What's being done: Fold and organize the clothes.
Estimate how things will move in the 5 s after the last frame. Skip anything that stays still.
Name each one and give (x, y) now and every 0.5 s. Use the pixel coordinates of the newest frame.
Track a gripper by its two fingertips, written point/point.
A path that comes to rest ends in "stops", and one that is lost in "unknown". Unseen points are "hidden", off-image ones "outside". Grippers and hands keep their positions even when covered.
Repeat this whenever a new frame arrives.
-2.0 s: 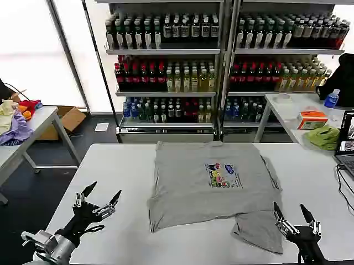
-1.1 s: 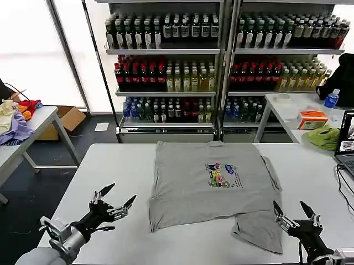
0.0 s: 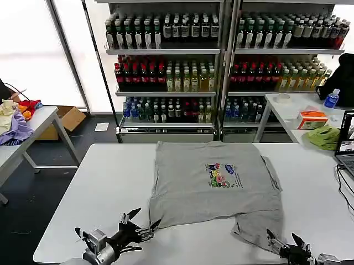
gray printed shirt: (216, 189) (216, 189) (216, 189) (216, 189) (215, 189) (212, 194) (209, 198) (208, 192) (207, 186) (206, 181) (205, 180)
robot's left gripper: (143, 209)/(160, 218) (150, 213)/(167, 222) (155, 219)/(167, 225) (159, 223)/(160, 223) (158, 224)/(158, 224) (153, 224)/(153, 224) (142, 229)/(142, 229) (140, 220)/(141, 220) (144, 207)/(144, 207) (147, 191)/(147, 191) (149, 181)/(149, 181)
robot's right gripper: (267, 231)/(285, 234) (273, 239)/(273, 239) (267, 241)/(267, 241) (268, 241)/(268, 241) (266, 241)/(266, 241) (269, 250)/(269, 250) (267, 243)/(267, 243) (270, 213)/(270, 213) (272, 192)/(272, 192) (267, 183)/(267, 183) (256, 174)/(256, 174)

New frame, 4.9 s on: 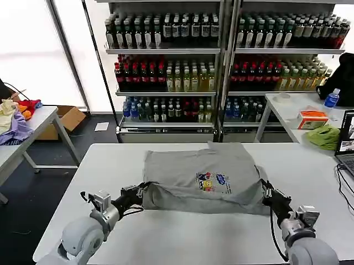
gray printed shirt: (205, 180) (205, 179) (204, 178) (204, 178) (204, 178) (204, 178) (203, 181) (200, 192) (196, 204) (193, 212) (192, 212)
robot's left gripper: (150, 182)/(150, 182) (137, 178)/(153, 184) (130, 174)/(147, 179) (132, 187)/(149, 193) (137, 195)/(151, 199) (146, 202)/(146, 202) (145, 202)/(145, 202) (138, 208)/(138, 208) (116, 228)/(135, 234) (99, 234)/(120, 241) (103, 209)/(122, 218)
robot's right gripper: (259, 176)/(259, 176) (235, 172)/(253, 171) (242, 172)/(260, 171) (256, 187)/(275, 188) (264, 197)/(264, 197) (263, 202)/(263, 202) (262, 204)/(262, 204) (262, 217)/(262, 217) (259, 239)/(269, 239) (259, 232)/(282, 231) (257, 189)/(277, 185)

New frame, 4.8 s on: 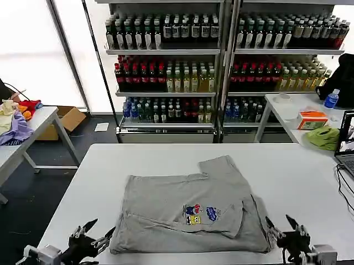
gray printed shirt: (192, 212) (192, 212) (192, 212) (192, 212) (192, 212) (192, 212) (192, 211) (192, 215) (191, 222) (192, 225) (193, 227)
robot's left gripper: (96, 220)/(116, 229) (113, 191)/(130, 199) (121, 174)/(135, 181) (130, 173)/(140, 178) (140, 179)/(140, 179) (139, 177)/(139, 177) (141, 171)/(141, 172) (137, 174)/(137, 174) (131, 199)/(131, 199) (119, 214)/(136, 226) (102, 205)/(122, 212)
robot's right gripper: (264, 205)/(287, 203) (244, 170)/(262, 167) (228, 159)/(242, 156) (227, 161)/(227, 161) (225, 162)/(225, 162) (223, 162)/(223, 162) (229, 155)/(229, 155) (237, 162)/(237, 162) (244, 193)/(244, 193) (243, 208)/(262, 207) (263, 194)/(284, 193)

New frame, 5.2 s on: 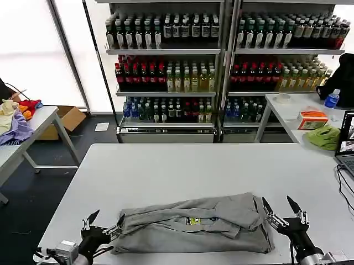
gray printed shirt: (194, 227) (194, 227) (194, 227) (168, 223) (142, 218) (128, 214) (125, 211) (135, 213) (141, 214) stops
robot's left gripper: (101, 210)/(123, 213) (119, 219)/(140, 219) (129, 223)/(133, 223) (134, 223)/(135, 223) (98, 203)/(98, 203) (46, 182)/(46, 182) (97, 172)/(97, 172) (143, 190)/(149, 191) (156, 196)/(174, 199) (125, 187)/(144, 189) (107, 200)/(126, 202)
robot's right gripper: (264, 198)/(285, 197) (260, 206)/(281, 205) (261, 207)/(282, 207) (263, 207)/(284, 207) (257, 204)/(278, 204) (255, 204)/(275, 204) (257, 208)/(277, 208) stops

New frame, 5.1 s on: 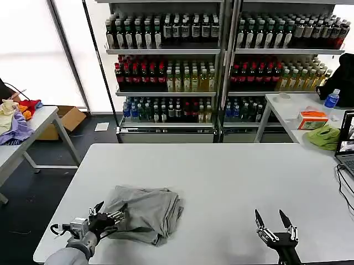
gray printed shirt: (143, 214) (143, 214) (143, 214) (122, 210) (80, 199) (80, 198) (127, 201) (147, 205) (149, 205) (147, 205) (160, 206)
robot's left gripper: (106, 201)/(125, 203) (115, 206)/(115, 206) (116, 205)/(116, 205) (98, 197)/(98, 197) (52, 172)/(52, 172) (76, 172)/(76, 172) (147, 192)/(163, 190) (159, 183)/(175, 181) (123, 173)/(140, 170) (102, 172)/(120, 168) (95, 169)/(114, 165)
robot's right gripper: (257, 209)/(277, 209) (256, 209)/(276, 209) (257, 208)/(278, 209) (259, 206)/(279, 207) (260, 205)/(280, 206) (257, 205)/(277, 207) (254, 209)/(274, 210) (219, 196)/(236, 196) (175, 195)/(191, 194) (168, 201)/(168, 201) (184, 199)/(184, 199)

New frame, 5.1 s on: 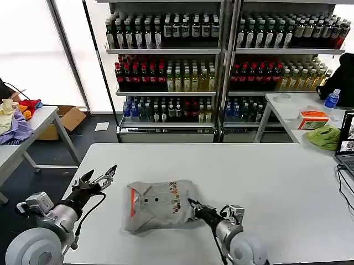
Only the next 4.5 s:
gray printed shirt: (163, 206) (191, 205) (202, 205) (206, 205) stops
robot's left gripper: (95, 169)/(114, 165) (99, 175)/(117, 171) (105, 176)/(123, 173) (106, 176)/(125, 173) (103, 179)/(122, 176) (106, 180)/(125, 177) (106, 178)/(125, 175) (104, 173)/(123, 172) (104, 172)/(124, 173) (102, 174)/(121, 176)
robot's right gripper: (189, 199)/(189, 199) (219, 197)/(219, 197) (230, 197)/(247, 196) (229, 184)/(247, 183) (206, 187)/(224, 185) (208, 194)/(226, 191) (225, 176)/(245, 174) (276, 173)/(299, 173) (295, 178)/(320, 180) (296, 183)/(321, 185)

